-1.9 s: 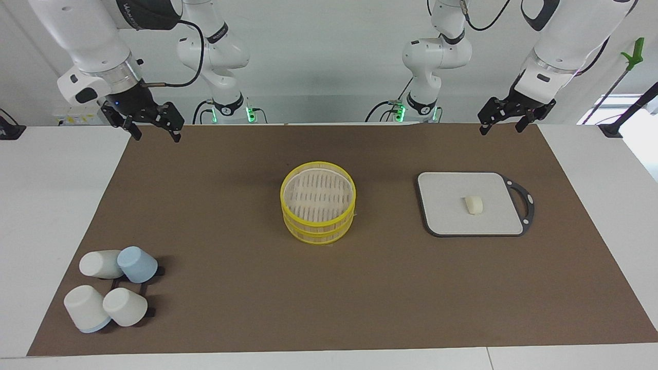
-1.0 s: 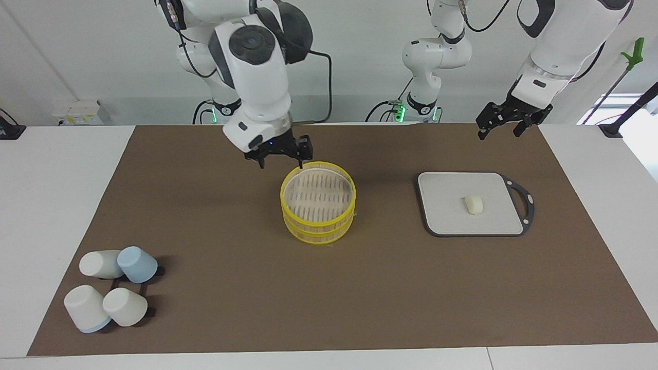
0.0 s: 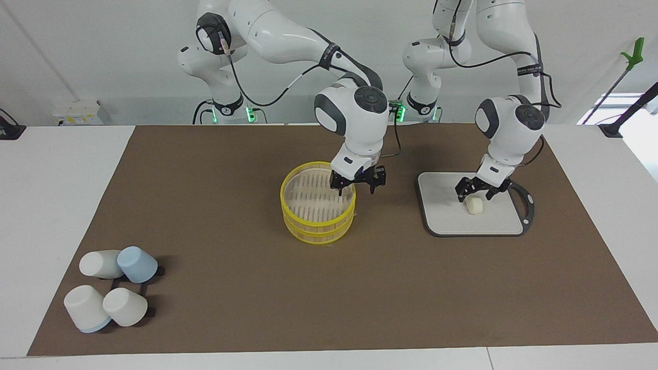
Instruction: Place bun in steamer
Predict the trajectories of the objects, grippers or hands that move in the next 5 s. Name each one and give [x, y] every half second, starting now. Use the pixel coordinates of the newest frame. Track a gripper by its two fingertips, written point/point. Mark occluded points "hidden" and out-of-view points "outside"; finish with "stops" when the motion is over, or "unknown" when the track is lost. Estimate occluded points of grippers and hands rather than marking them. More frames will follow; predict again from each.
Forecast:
yellow-rimmed bamboo steamer lid: [318, 196] [318, 196] [317, 196] [289, 196] [214, 200] [168, 202] [169, 202] [169, 202] [174, 202] [273, 197] [316, 203]
small white bun: [474, 205] [473, 205] [475, 205] [475, 193] [432, 172] [346, 178] [325, 195] [323, 202] [322, 202] hidden hidden
robot's left gripper: [461, 200]/[487, 198] [461, 204]/[484, 203] [467, 206]/[475, 205] [476, 194]/[486, 193] [430, 169]/[440, 166] [329, 181]/[339, 178] [315, 201]/[324, 198] [314, 204]/[330, 199] [348, 192]/[374, 181] [433, 165]/[463, 157] [471, 146]/[503, 141]
robot's right gripper: [341, 195]/[370, 193] [343, 192]/[360, 191] [349, 193]/[355, 193] [337, 190]/[340, 190] [257, 190]/[260, 190] [209, 190]/[212, 190] [213, 189]/[216, 188] [213, 189]/[216, 188] [219, 191]/[222, 190] [333, 181]/[336, 181] [352, 200]/[355, 199]

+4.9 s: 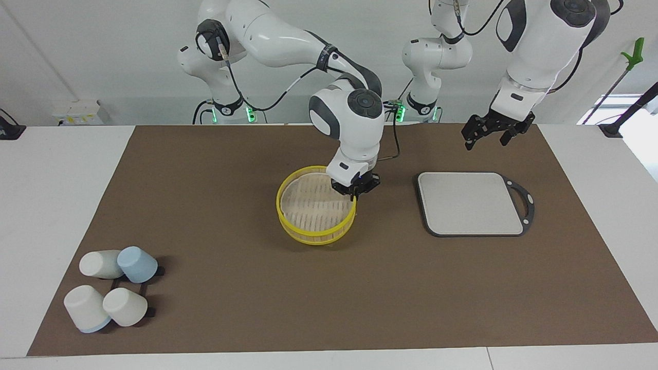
robot's right gripper: [352, 200]/[354, 199] [352, 195]/[355, 194] [351, 194]/[354, 194] [351, 193]/[354, 193] [347, 189]/[365, 188] [332, 191]/[359, 191] [248, 182]/[282, 186] [186, 149]/[221, 154] [182, 135]/[216, 138] [165, 149]/[201, 151] [165, 152]/[200, 153]

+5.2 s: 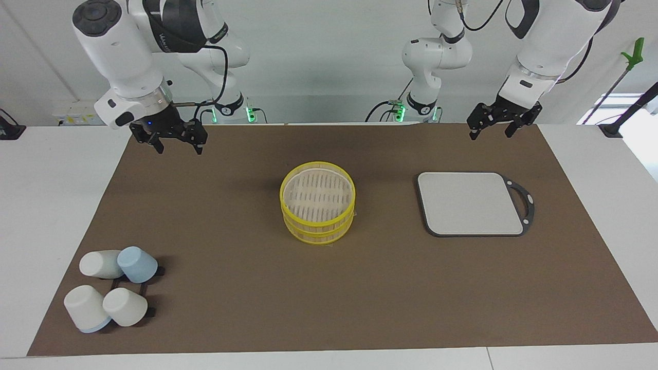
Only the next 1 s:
robot's right gripper: [164, 151]/[199, 152] [153, 148]/[188, 150] [143, 147]/[179, 150]

